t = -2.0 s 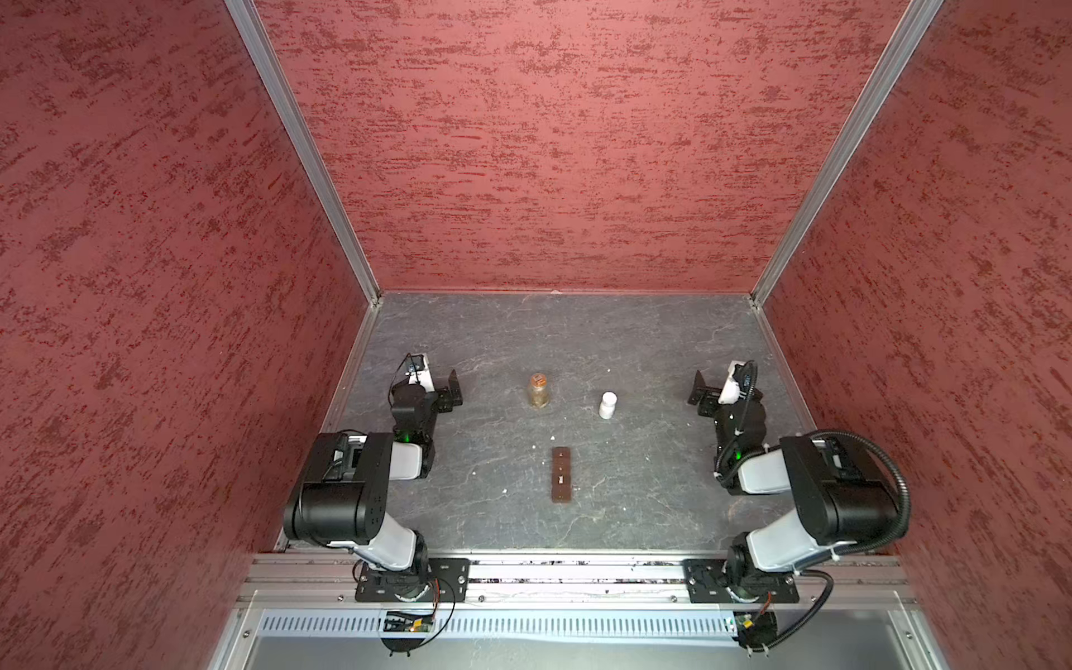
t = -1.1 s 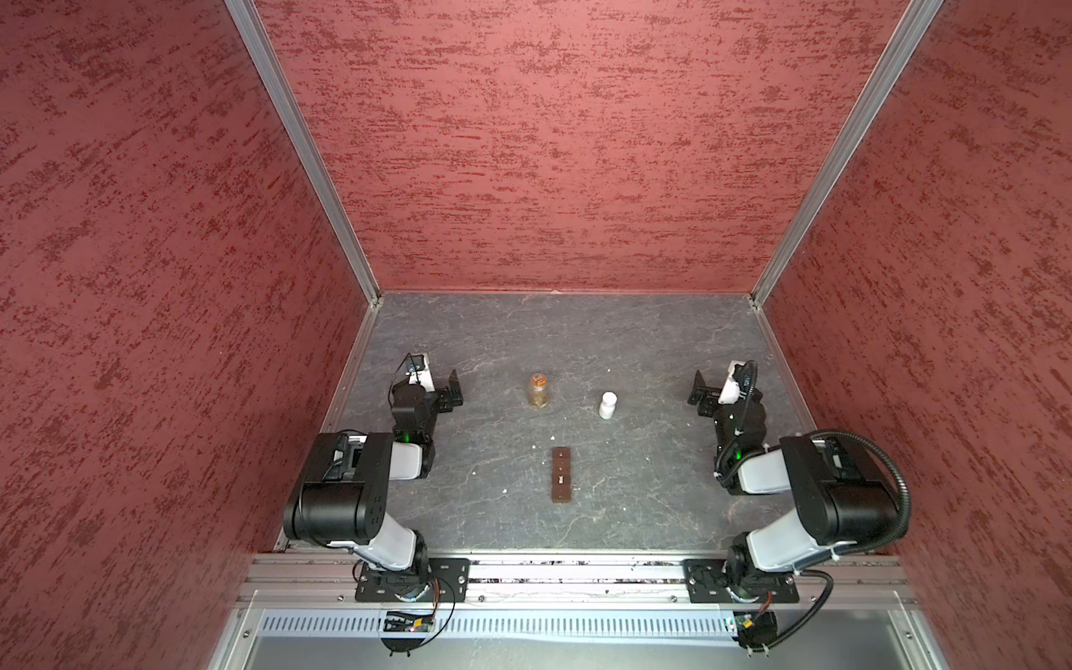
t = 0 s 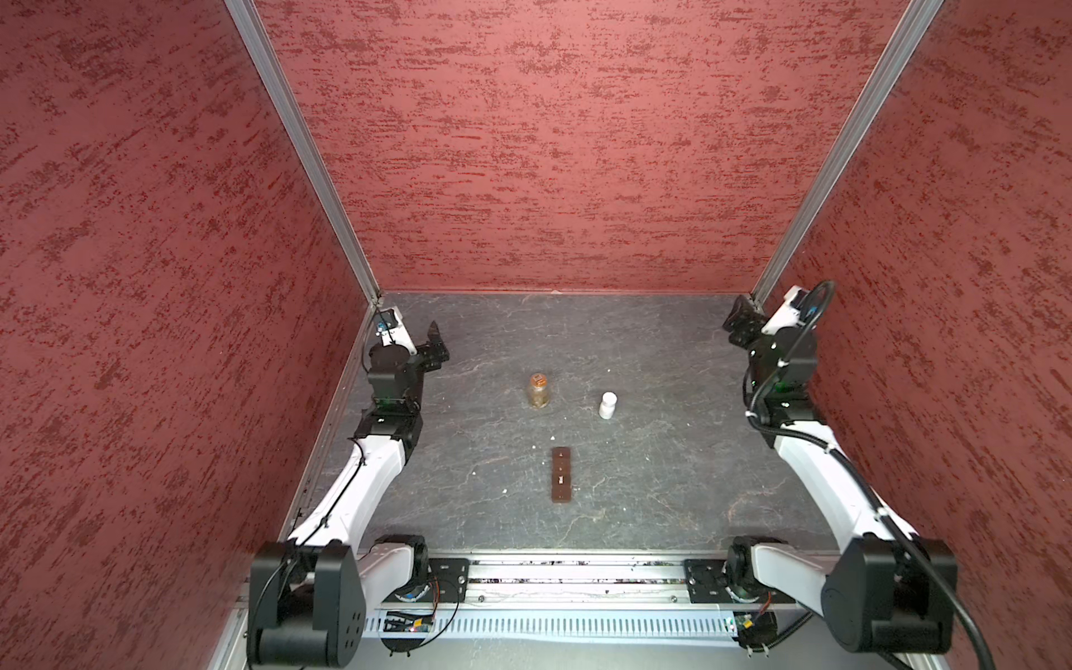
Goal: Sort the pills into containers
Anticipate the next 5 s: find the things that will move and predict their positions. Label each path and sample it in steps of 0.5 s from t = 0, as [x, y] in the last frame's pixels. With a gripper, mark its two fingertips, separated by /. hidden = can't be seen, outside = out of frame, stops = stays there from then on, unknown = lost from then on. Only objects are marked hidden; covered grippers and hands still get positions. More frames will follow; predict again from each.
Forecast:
brown pill organizer: [561, 474] [561, 474] [561, 474] [561, 474] [561, 474] [561, 474] [561, 474] [561, 474] [561, 474] hidden [571, 437]
robot's left gripper: [395, 334]/[434, 325] [442, 398]/[475, 387] [447, 443]/[480, 431] [445, 452]/[479, 439] [444, 454]/[479, 440] [444, 458]/[479, 444] [445, 460]/[480, 446] [445, 461]/[480, 447] [447, 461]/[482, 447] [455, 463]/[489, 449] [512, 442]/[536, 437]
robot's right gripper: [741, 299]/[775, 315] [634, 349]/[664, 360] [556, 377]/[586, 381] [532, 374]/[563, 376] [533, 410]/[566, 409] [547, 451]/[581, 451] [546, 459]/[573, 459] [549, 471]/[580, 471] [548, 491]/[573, 491] [557, 494]/[574, 493] [563, 471]/[579, 468]

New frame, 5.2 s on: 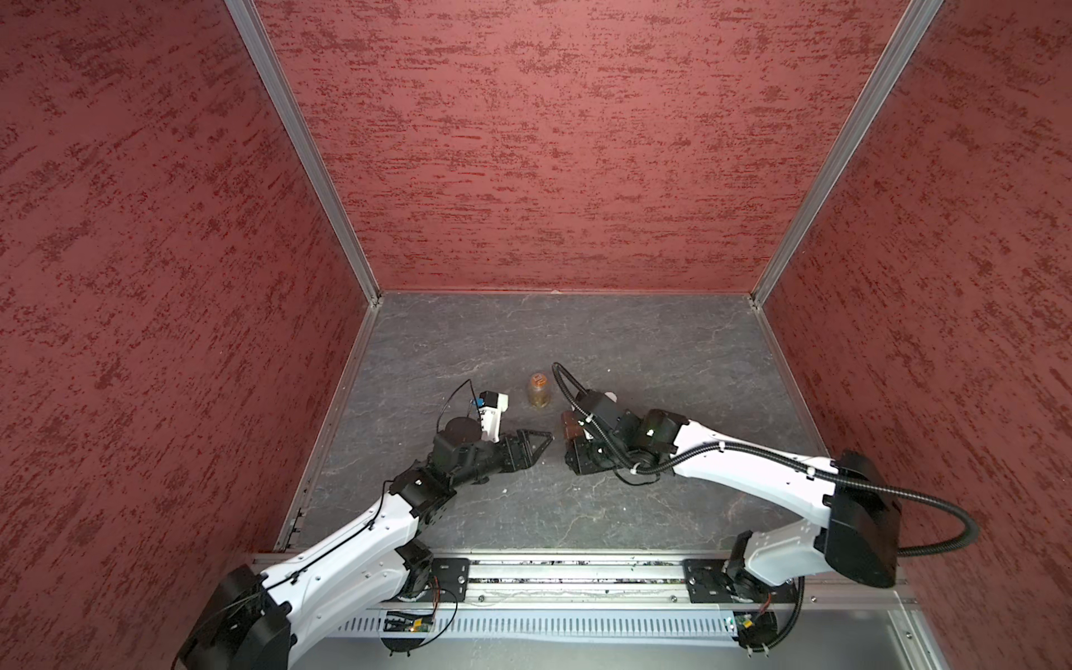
robot's left gripper: [529, 440]/[551, 437] [553, 429]/[573, 428] [562, 426]/[579, 424] [571, 425]/[582, 424] [574, 426]/[581, 425] [574, 426]/[580, 425] [573, 426]/[579, 426] stops
robot's right gripper: [567, 460]/[583, 458] [566, 449]/[582, 445] [566, 449]/[582, 445] [567, 452]/[582, 448] [563, 456]/[585, 449] [564, 455]/[584, 450] [568, 455]/[583, 451] [568, 456]/[583, 453] [561, 455]/[576, 452] [542, 462]/[554, 459] [551, 460]/[566, 457]

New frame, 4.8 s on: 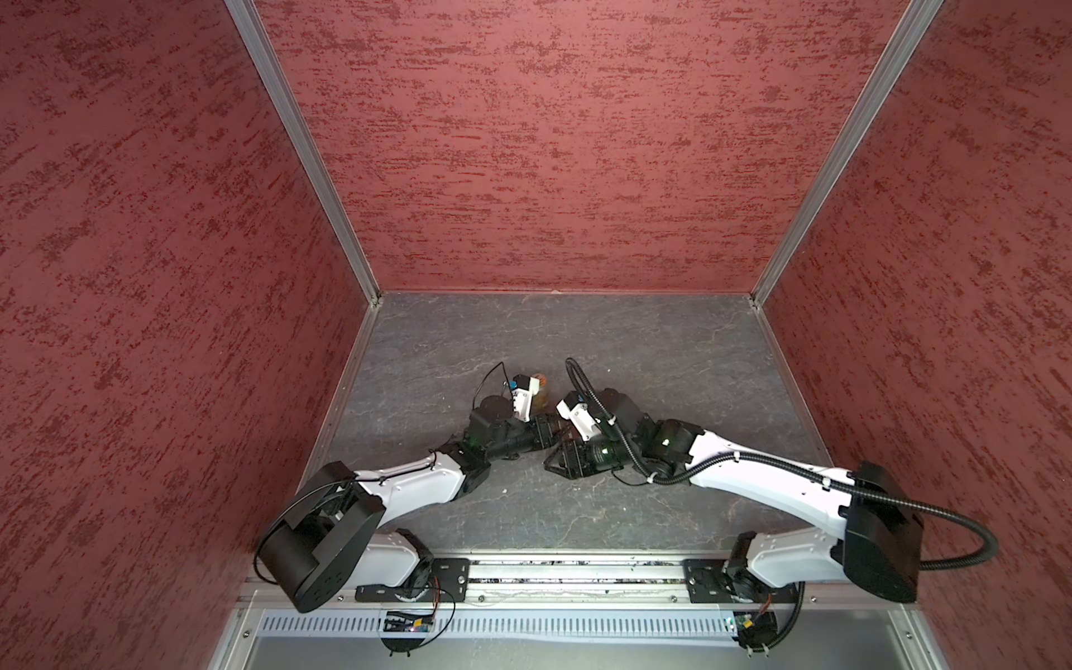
brown pill organizer: [565, 432] [566, 448] [578, 451] [578, 453] stops
robot's left gripper: [567, 423]/[572, 422] [564, 446]/[571, 444] [580, 447]/[587, 445] [576, 453]/[587, 450] [570, 451]/[588, 446] [555, 435]/[581, 432] [473, 412]/[503, 409] [452, 428]/[483, 422] stops
robot's right gripper: [545, 466]/[558, 463] [574, 438]/[594, 434] [593, 437]/[614, 434] [595, 437]/[615, 434] [594, 436]/[615, 434] [595, 433]/[619, 431] [560, 399]/[587, 399] [531, 382]/[562, 377] [536, 374]/[561, 370] [531, 376]/[554, 373] [532, 378]/[552, 375]

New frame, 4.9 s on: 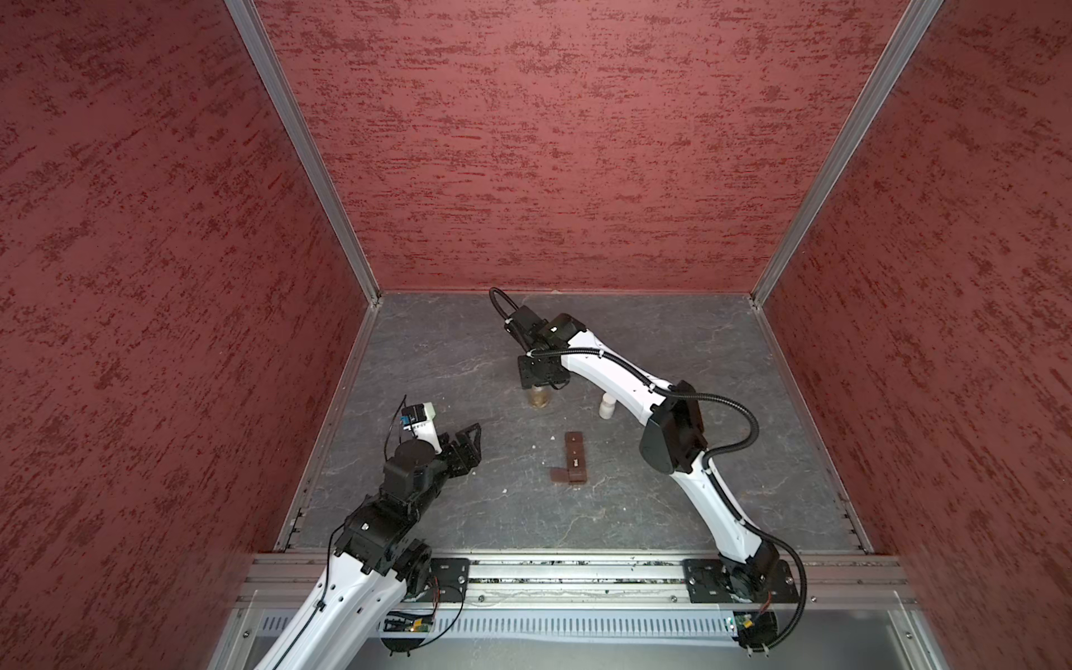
clear pill bottle with orange cap: [538, 390] [538, 390] [538, 387] [551, 378] [580, 390] [590, 402] [589, 408] stops
robot's left gripper: [449, 435]/[479, 428] [449, 435]/[480, 428] [450, 436]/[481, 428] [457, 436]/[485, 429] [492, 410]/[519, 410] [539, 392]/[566, 419] [566, 400]/[589, 441] [578, 400]/[598, 441] [583, 403]/[598, 437] stops
robot's right gripper: [531, 378]/[552, 375] [532, 379]/[551, 376] [534, 378]/[549, 375] [542, 367]/[559, 365] [582, 379]/[600, 379] [600, 391]/[616, 392] [595, 396]/[611, 397] [593, 402]/[608, 404] stops

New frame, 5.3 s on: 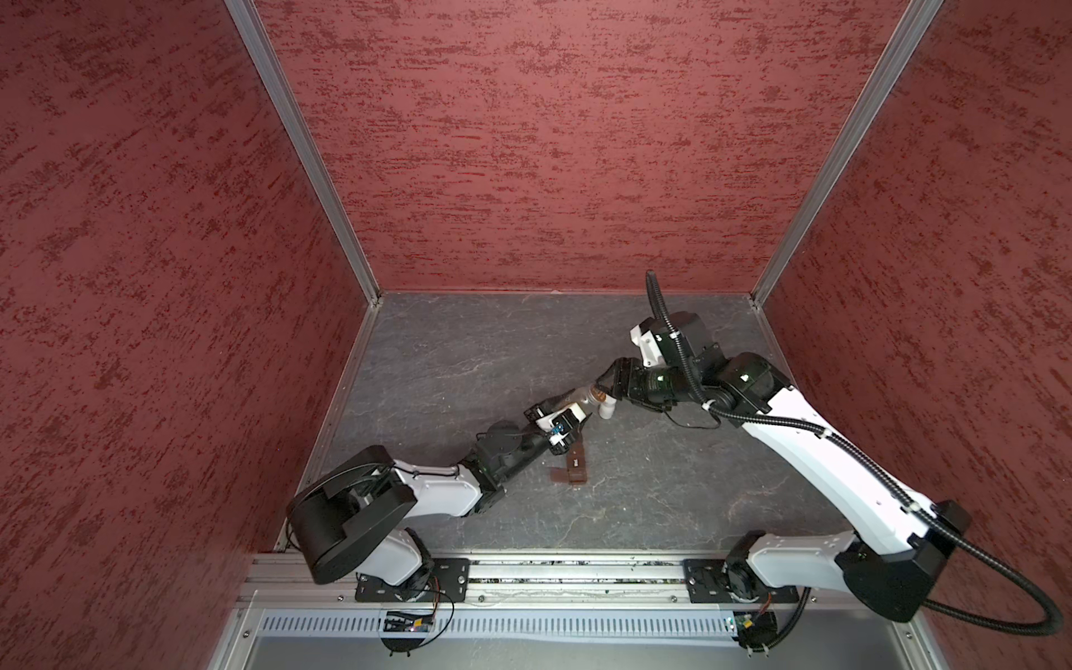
clear pill bottle with orange cap: [585, 404] [580, 396] [581, 399] [581, 400] [584, 408] [587, 412] [583, 401] [578, 383] [581, 382] stops
robot's left gripper: [575, 391]/[589, 411] [568, 382]/[582, 399] [570, 385]/[584, 402] [571, 386]/[584, 403] [573, 390]/[586, 410] [589, 403]/[598, 427] [581, 396]/[592, 418] [570, 360]/[586, 376] [580, 365]/[594, 381] [582, 366]/[595, 383] [586, 373]/[599, 391]
robot's right gripper: [598, 383]/[622, 392] [593, 367]/[615, 380] [587, 375]/[609, 387] [586, 384]/[601, 393] [586, 390]/[600, 394] [598, 409]/[614, 402] [608, 377]/[637, 373] [614, 352]/[637, 369] [599, 353]/[620, 371] [597, 366]/[612, 378] [600, 376]/[612, 382]

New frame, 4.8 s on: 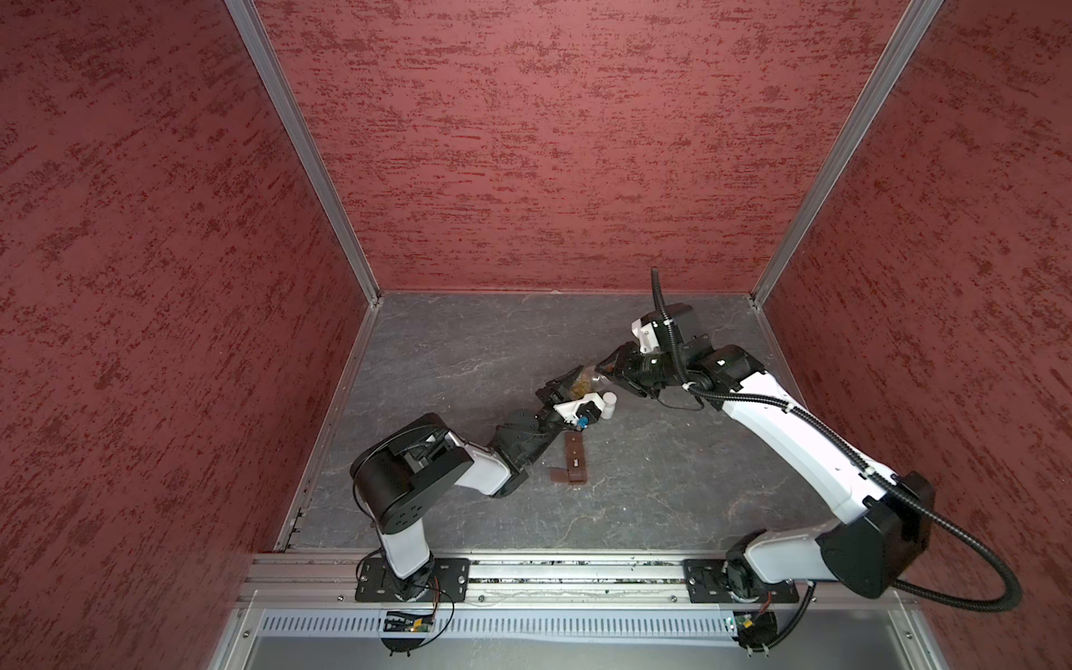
clear pill bottle with orange cap: [586, 380] [591, 395] [597, 411] [597, 409] [590, 386] [586, 373] [585, 376] [585, 377] [588, 390] [592, 404] [596, 410]
robot's left gripper: [583, 367]/[597, 384] [595, 390]/[605, 413] [598, 402]/[607, 427] [596, 400]/[605, 424] [574, 364]/[588, 382] [579, 363]/[592, 381] [580, 364]/[593, 381] [581, 365]/[593, 382] [582, 373]/[594, 394] [594, 398]/[604, 423] [596, 399]/[605, 424]
robot's right gripper: [599, 368]/[610, 376] [607, 399]/[620, 397] [610, 409]/[630, 402] [612, 397]/[642, 392] [619, 362]/[641, 377] [604, 352]/[624, 369] [600, 360]/[617, 375] [599, 366]/[610, 375] [599, 376]/[611, 380] [610, 408]/[620, 400] [611, 410]/[620, 401]

